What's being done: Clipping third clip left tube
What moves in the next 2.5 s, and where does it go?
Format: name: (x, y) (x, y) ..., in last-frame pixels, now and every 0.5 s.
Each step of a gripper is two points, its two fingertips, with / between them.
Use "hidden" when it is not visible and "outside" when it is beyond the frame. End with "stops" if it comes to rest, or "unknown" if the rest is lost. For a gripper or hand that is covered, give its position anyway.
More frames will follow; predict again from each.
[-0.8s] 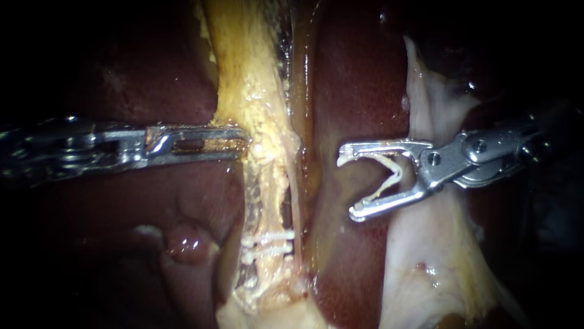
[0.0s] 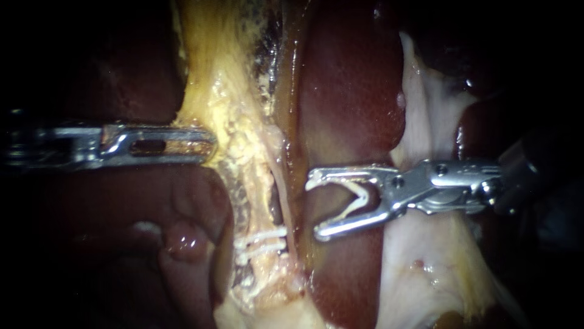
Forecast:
white surgical clip: (343, 197) (305, 218) (286, 216) (265, 222) (251, 228) (242, 223)
yellow gallbladder with duct: (237, 126) (226, 127) (225, 128) stops
left gripper: (215, 150)/(213, 142) (196, 153)/(193, 144) stops
right gripper: (308, 177)/(317, 236) (273, 201)/(282, 253) (258, 199)/(261, 246) (245, 203)/(242, 253) (233, 210)/(231, 261) (218, 209)/(224, 253)

